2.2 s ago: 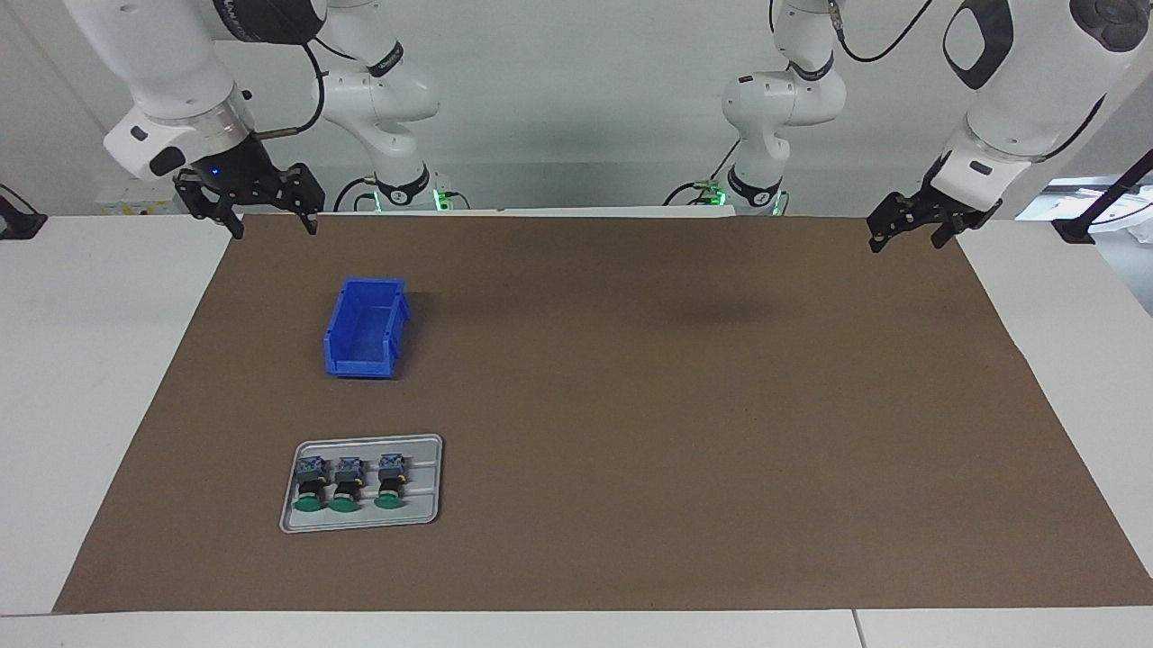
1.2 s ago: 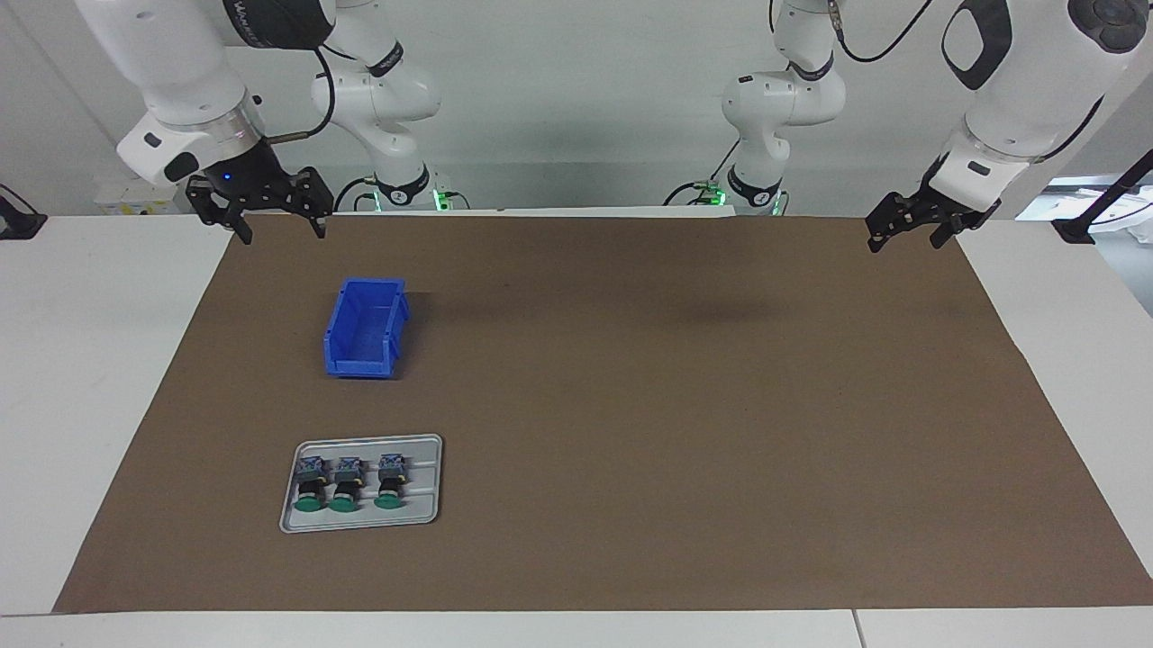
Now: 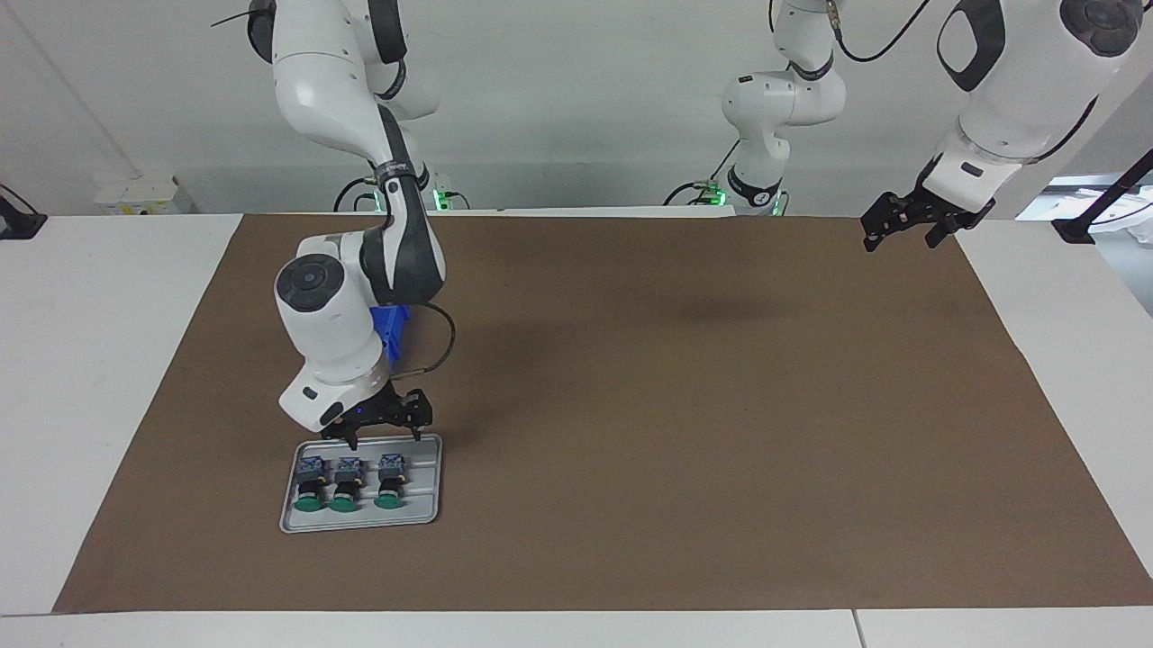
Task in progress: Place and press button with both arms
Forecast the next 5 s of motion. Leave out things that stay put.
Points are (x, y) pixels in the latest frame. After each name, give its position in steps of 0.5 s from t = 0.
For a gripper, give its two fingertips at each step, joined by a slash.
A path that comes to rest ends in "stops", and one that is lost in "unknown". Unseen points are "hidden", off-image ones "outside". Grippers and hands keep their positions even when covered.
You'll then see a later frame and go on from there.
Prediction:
green push button: (391, 481) (391, 481) (391, 481) (395, 476) (405, 464) (492, 407) (556, 380) (620, 353) (644, 354) stops
robot's right gripper: (356, 445)/(415, 436) (359, 466)/(414, 459) (366, 473)/(414, 466) (377, 473)/(408, 469) (390, 459)/(415, 455) (476, 398)/(500, 398) (578, 345)/(598, 354) (625, 341)/(634, 358) (650, 344)/(655, 361) (649, 339)/(658, 371) (604, 328)/(626, 367)

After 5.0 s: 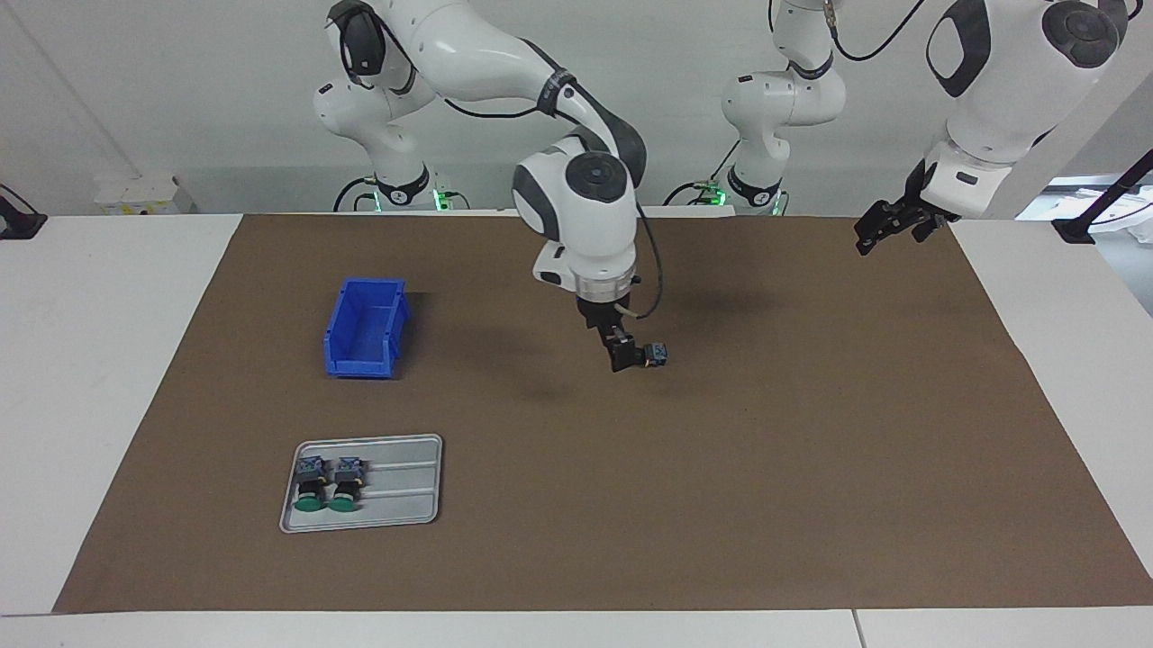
robot's left gripper: (866, 249)/(918, 236) (809, 260)/(851, 234) (735, 298)/(756, 259) (691, 342)/(697, 301) (649, 362)/(648, 321) (648, 372)/(642, 332) (639, 374)/(633, 336) (636, 366)/(633, 349) (641, 368)/(638, 353) (656, 367)/(653, 353) (644, 365)/(642, 349)
robot's right gripper: (595, 328)/(618, 368) (442, 313)/(485, 344) (287, 264)/(346, 272) (233, 227)/(295, 231) stops

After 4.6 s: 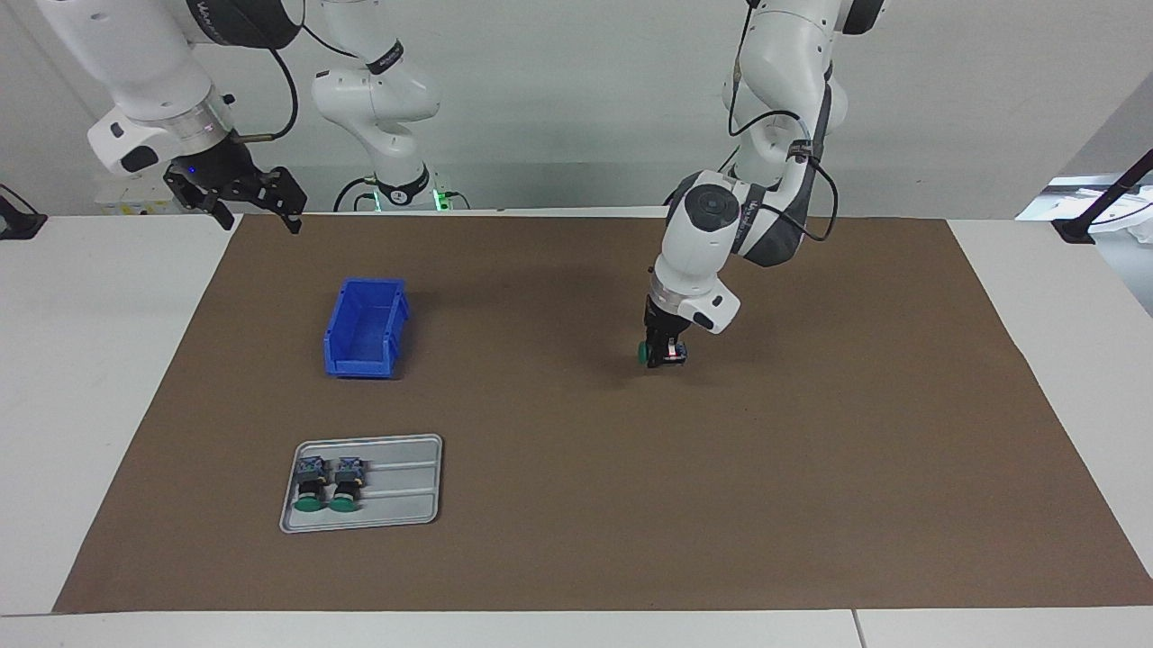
green push button: (661, 355) (658, 356) (657, 356) (656, 355) (652, 354) (648, 350) (656, 351) (636, 348) stops
robot's left gripper: (655, 366)/(651, 352) (644, 365)/(641, 349) (646, 367)/(645, 351) (646, 364)/(644, 349) (643, 366)/(640, 350) (634, 358)/(632, 343) (648, 361)/(644, 346) (627, 355)/(625, 341) stops

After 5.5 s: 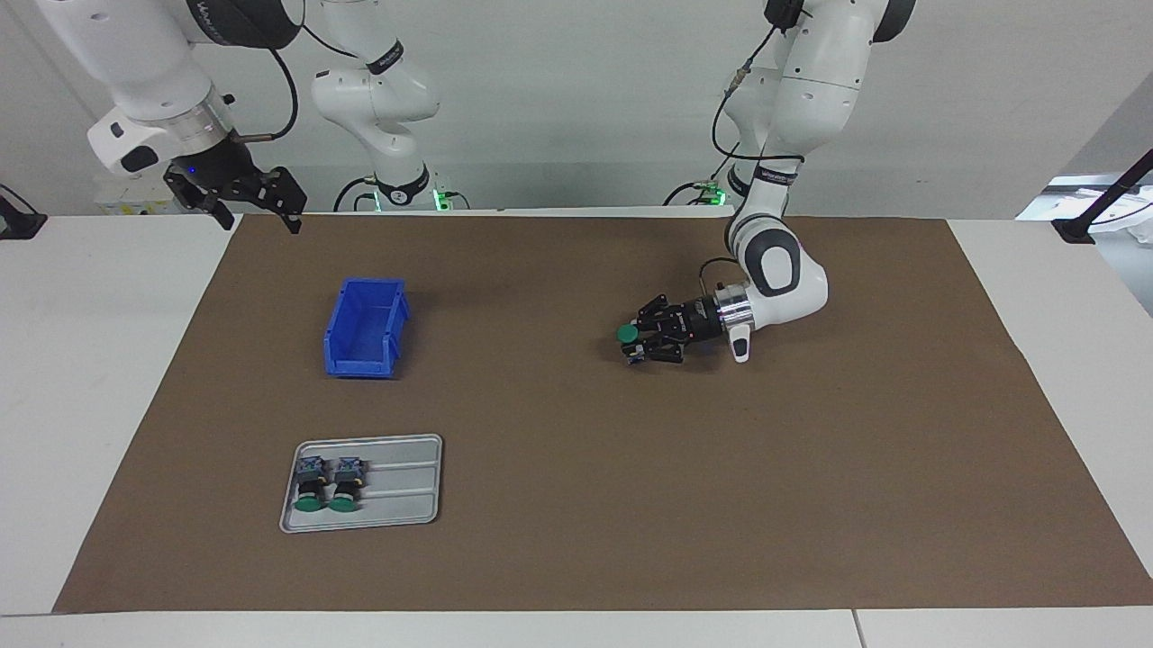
green push button: (632, 346) (634, 347) (636, 349) (640, 353) (645, 358) stops
robot's left gripper: (625, 351)/(622, 337) (628, 353)/(624, 339) (629, 355)/(624, 337) (638, 363)/(628, 324) (639, 361)/(630, 323) (643, 365)/(636, 324) (649, 353)/(644, 312) (695, 342)/(695, 303) (723, 337)/(736, 302) (710, 326)/(740, 297) (692, 318)/(721, 303)

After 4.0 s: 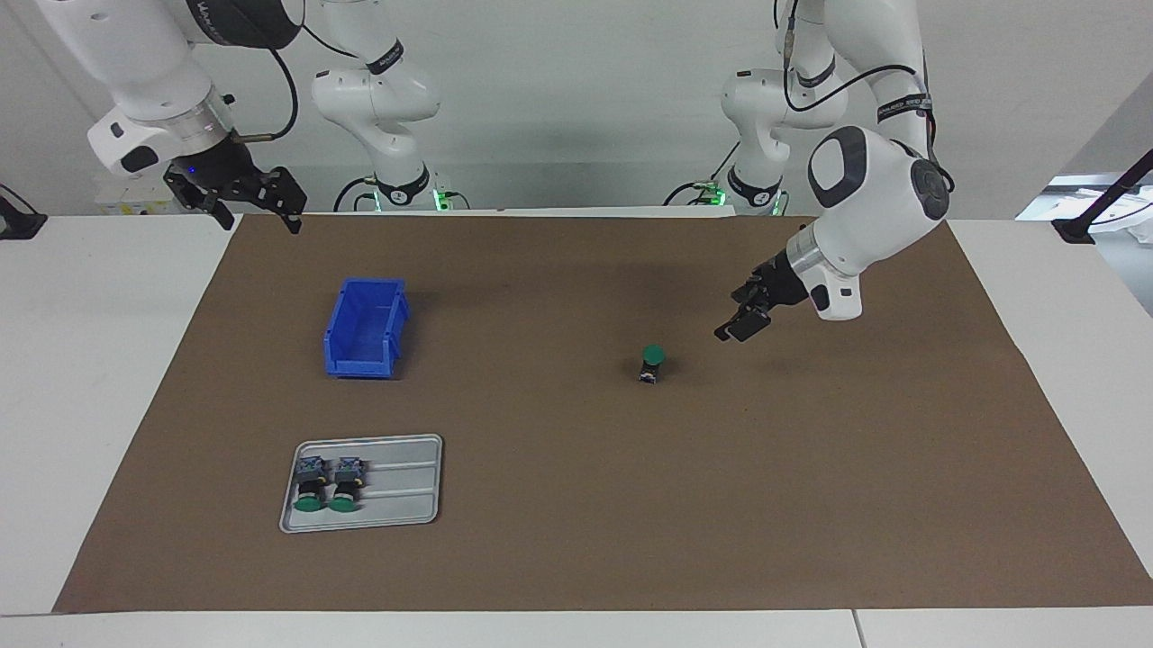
robot's left gripper: (723, 337)/(736, 301) (709, 326)/(740, 297) (691, 318)/(719, 304) (665, 332)/(667, 331) (653, 344)/(654, 344) (654, 349)/(654, 349) (653, 351)/(654, 351) (649, 351)/(652, 350) (680, 343)/(693, 338) (770, 336)/(813, 318) (864, 305)/(911, 291)

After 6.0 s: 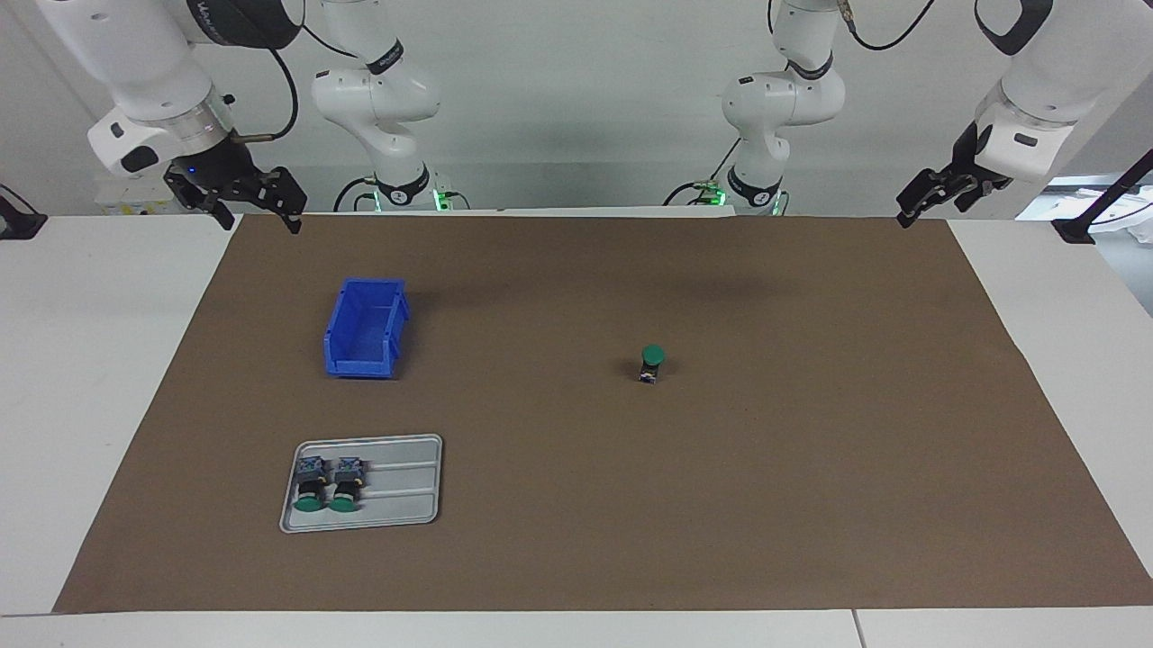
green push button: (650, 364) (650, 364) (650, 364) (650, 364) (650, 364) (650, 364) (648, 364) (632, 362) (537, 345) (391, 310) (342, 313)
robot's right gripper: (232, 225)/(294, 228) (232, 225)/(294, 228) (336, 231)/(397, 227) (557, 283)/(612, 290) (628, 328)/(678, 339) (634, 356)/(683, 367) (625, 361)/(666, 370) (633, 363)/(650, 365) (539, 343)/(558, 343) (376, 310)/(395, 308) (341, 319)/(359, 317)

